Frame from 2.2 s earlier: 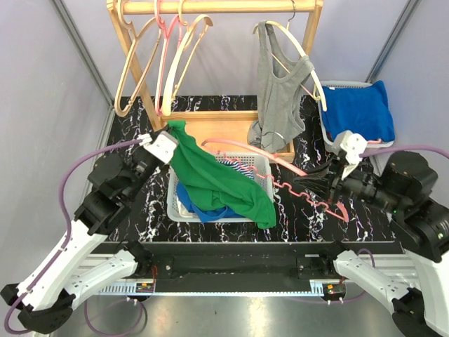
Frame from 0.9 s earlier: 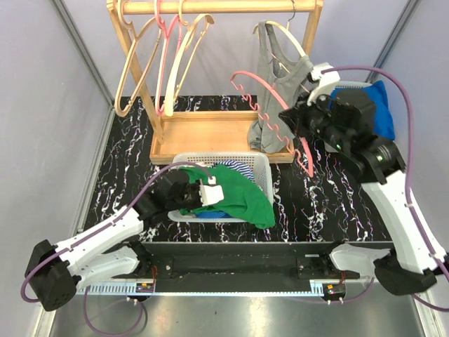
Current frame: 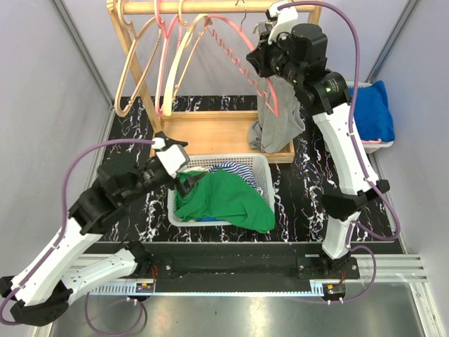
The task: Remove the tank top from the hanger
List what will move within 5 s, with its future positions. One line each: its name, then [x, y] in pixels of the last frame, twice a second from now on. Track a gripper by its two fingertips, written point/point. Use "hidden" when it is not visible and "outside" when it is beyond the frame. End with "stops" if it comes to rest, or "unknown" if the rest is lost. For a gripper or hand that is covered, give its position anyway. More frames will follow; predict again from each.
pink hanger with wavy bar: [244, 58] [240, 56] [229, 57] [222, 59] [222, 62] [218, 60] [211, 58] stops
cream hanger with metal hook: [293, 59] [293, 59] [293, 59] [293, 59] [293, 59] [294, 56] [294, 52] [294, 56] [295, 55] [293, 47] [294, 42]
robot's left gripper: [188, 145]/[206, 172] [187, 142]/[204, 171] [186, 139]/[204, 169] [186, 135]/[204, 166] [183, 118]/[205, 150] [178, 101]/[203, 131] [172, 111]/[197, 140] [173, 113]/[198, 142] stops
robot's right gripper: [251, 56]/[252, 55] [247, 52]/[247, 52] [227, 55]/[227, 55] [218, 56]/[218, 56] [212, 74]/[233, 64] [298, 41]/[325, 35] [305, 64]/[327, 59] [294, 66]/[305, 62] [297, 63]/[297, 63] [295, 53]/[296, 53] [300, 77]/[301, 77]

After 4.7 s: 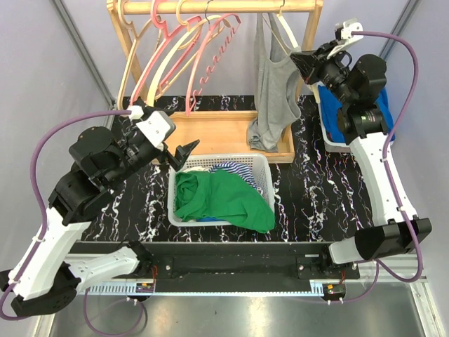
gray tank top: [274, 91] [271, 95] [270, 91] [280, 77] [273, 99] [249, 148] [237, 176] [235, 177] stops
cream hanger with metal hook: [292, 44] [295, 41] [311, 33] [344, 23] [328, 42] [273, 106] [240, 145] [238, 144] [235, 140] [231, 143] [226, 142]
robot's left gripper: [175, 112]/[199, 140] [178, 113]/[201, 142] [174, 115]/[197, 145] [169, 117]/[193, 146] [171, 118]/[194, 148] [168, 115]/[192, 146] [169, 112]/[191, 148] [198, 122]/[210, 159] [209, 117]/[219, 150] [212, 125]/[215, 134] [209, 132]/[210, 133]
robot's right gripper: [295, 53]/[295, 53] [308, 87]/[308, 87] [338, 67]/[339, 67] [368, 50]/[369, 50] [360, 77]/[360, 77] [294, 124]/[294, 123] [283, 156]/[283, 156] [280, 151]/[280, 151] [276, 143]/[276, 142] [276, 142]/[275, 142] [272, 139]/[270, 129]

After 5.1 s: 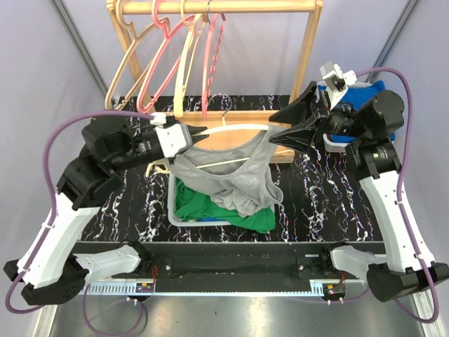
gray tank top: [232, 177] [225, 171] [225, 169] [226, 169] [226, 169] [227, 169] [229, 169] [237, 162] [234, 165] [229, 170] [222, 174]
cream hanger with metal hook: [224, 140] [214, 129] [217, 125] [219, 127] [220, 128] [222, 130] [217, 135] [215, 136] [211, 139] [204, 141] [192, 122]
robot's left gripper: [207, 131]/[208, 132] [195, 122]/[196, 123] [197, 119]/[198, 120] [199, 121]/[200, 122] [200, 122]/[201, 123] [201, 123]/[202, 124] [200, 129]/[200, 130] [194, 130]/[195, 131] [187, 136]/[187, 137] [180, 140]/[181, 141] [160, 120]/[161, 121]
robot's right gripper: [270, 138]/[270, 118] [282, 118]/[297, 99] [250, 135]/[259, 125] [248, 123]/[258, 114] [245, 120]/[250, 115] [255, 120]/[258, 117] [263, 117]/[263, 117] [298, 114]/[298, 114] [292, 126]/[292, 126] [285, 121]/[285, 121] [259, 150]/[273, 138]

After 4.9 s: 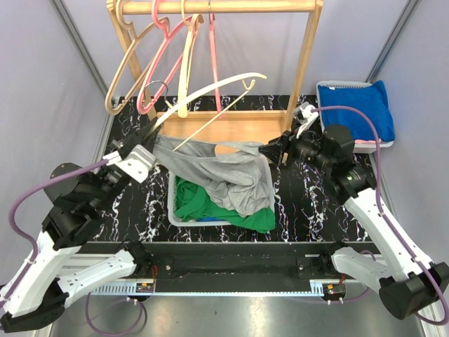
gray tank top: [222, 173] [222, 184] [223, 189] [225, 188] [226, 188] [227, 188] [225, 186] stops
cream hanger with metal hook: [189, 117] [204, 151] [216, 162] [224, 161] [232, 160] [237, 159] [242, 156] stops
robot's left gripper: [161, 120]/[163, 121] [176, 142]/[177, 143] [204, 163]/[204, 164] [210, 158]/[210, 159] [216, 151]/[217, 153] [215, 146]/[216, 150] [195, 129]/[209, 161] [195, 145]/[199, 155] [195, 142]/[201, 153] [201, 149]/[201, 149] [187, 135]/[199, 157]
robot's right gripper: [259, 149]/[269, 142] [281, 145]/[302, 121] [265, 153]/[273, 121] [263, 167]/[264, 138] [260, 167]/[259, 147] [260, 157]/[260, 156] [267, 155]/[267, 154] [265, 154]/[265, 153] [266, 154]/[267, 154] stops

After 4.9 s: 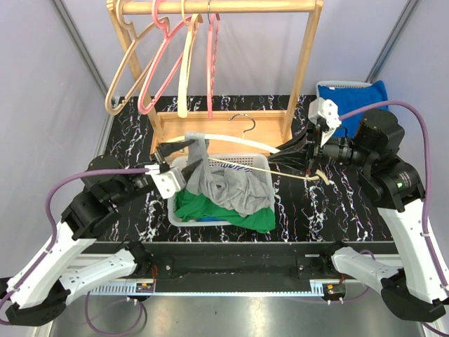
gray tank top: [224, 184] [224, 184] [223, 185] [223, 185] [222, 185] [221, 184] [218, 184] [215, 183] [221, 188] [220, 190] [220, 193]
cream hanger with metal hook: [243, 152] [243, 154] [244, 157] [244, 157] [243, 157] [246, 157] [256, 162] [266, 166] [292, 148] [287, 117] [283, 85]
robot's left gripper: [194, 140]/[202, 158] [182, 132]/[195, 154] [195, 140]/[199, 148] [193, 140]/[198, 149] [190, 141]/[194, 148] [193, 144]/[194, 144] [186, 140]/[186, 140] [163, 133]/[163, 133] [195, 160]/[195, 160] [205, 170]/[210, 195] [193, 138]/[206, 167]
robot's right gripper: [269, 154]/[269, 153] [268, 154]/[269, 154] [270, 156]/[270, 156] [270, 156]/[270, 156] [269, 155]/[269, 155] [269, 155]/[269, 154] [272, 156]/[272, 155] [286, 165]/[286, 165] [310, 153]/[310, 153] [327, 112]/[327, 112] [292, 86]/[292, 86]

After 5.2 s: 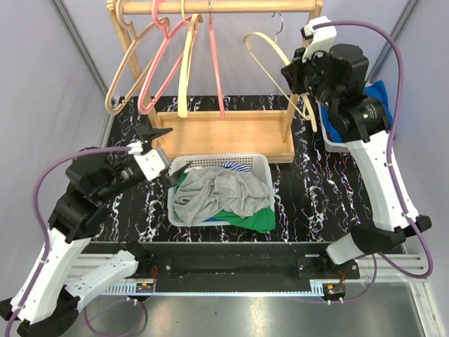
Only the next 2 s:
cream hanger with metal hook: [281, 73] [274, 49] [275, 51] [273, 52] [271, 55]
robot's left gripper: [175, 129]/[193, 160] [161, 113]/[185, 144] [157, 110]/[183, 140] [161, 121]/[186, 147] [153, 134]/[180, 153]
robot's right gripper: [286, 69]/[287, 68] [279, 44]/[280, 44] [278, 49]/[279, 49] [266, 73]/[291, 69] [296, 115]/[323, 111]

